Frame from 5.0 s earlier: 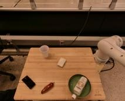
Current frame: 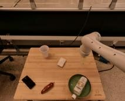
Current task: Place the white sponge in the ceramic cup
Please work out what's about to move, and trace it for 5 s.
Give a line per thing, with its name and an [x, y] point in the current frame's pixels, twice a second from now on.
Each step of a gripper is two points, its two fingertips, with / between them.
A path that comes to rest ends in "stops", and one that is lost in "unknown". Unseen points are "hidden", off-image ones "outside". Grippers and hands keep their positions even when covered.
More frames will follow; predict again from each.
robot's right gripper: [81, 65]/[77, 53] [80, 66]/[76, 54] [79, 66]/[74, 54] [78, 66]/[73, 55] [76, 66]/[71, 55] [75, 66]/[70, 55] [74, 67]/[69, 56] [73, 67]/[67, 57] [71, 67]/[65, 57] [70, 67]/[63, 57] [69, 67]/[62, 58]

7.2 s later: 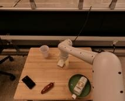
white sponge: [62, 62] [62, 62] [62, 61] [63, 61] [63, 61] [63, 60] [64, 60] [64, 59] [64, 59] [64, 58] [64, 57]
robot's right gripper: [66, 67]/[58, 59] [64, 67]/[58, 62] [61, 64]/[60, 63] [61, 63]/[61, 62] [62, 62]/[62, 62] [63, 62]/[62, 61] [64, 61]/[63, 61] [64, 60]/[63, 60] [65, 61]/[63, 58] [66, 61]/[61, 56] [68, 62]/[63, 56]

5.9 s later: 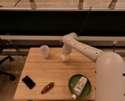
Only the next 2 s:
white sponge: [64, 56] [65, 57] [61, 52] [55, 51] [51, 51]
robot's right gripper: [66, 61]/[62, 56] [65, 59]/[64, 57] [60, 54]/[60, 54] [54, 53]/[54, 53] [49, 52]/[49, 51]

